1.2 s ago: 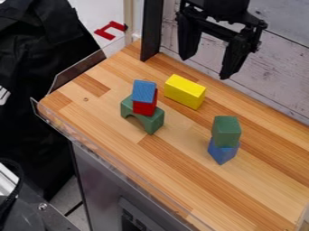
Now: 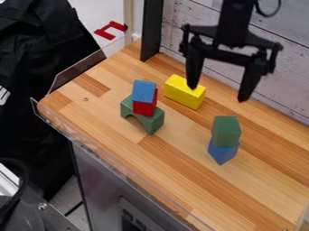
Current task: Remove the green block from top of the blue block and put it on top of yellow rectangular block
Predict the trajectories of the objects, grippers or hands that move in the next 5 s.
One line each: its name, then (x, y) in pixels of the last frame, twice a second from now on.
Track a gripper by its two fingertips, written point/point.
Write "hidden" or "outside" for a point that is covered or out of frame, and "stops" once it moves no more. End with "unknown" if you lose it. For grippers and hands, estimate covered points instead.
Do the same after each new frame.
green cube: (226, 131) (226, 131) (226, 131) (226, 131) (227, 126) (228, 119) (229, 112) (221, 74) (207, 69) (189, 78) (178, 78)
black robot gripper: (192, 88)/(241, 101) (207, 111)/(255, 119) (213, 122)/(260, 126) (214, 128)/(259, 130) (214, 127)/(256, 129) (215, 124)/(251, 126) (215, 122)/(247, 124) (203, 80)/(236, 86) (189, 70)/(216, 80) (172, 79)/(195, 89) (162, 81)/(184, 90)

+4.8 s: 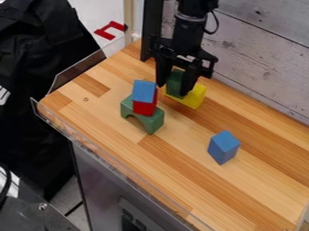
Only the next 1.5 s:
green cube: (177, 83) (181, 70) (186, 63) (184, 70)
black robot gripper: (160, 86)/(182, 95) (164, 74)/(187, 83) (169, 67)/(192, 76) (168, 74)/(191, 83)

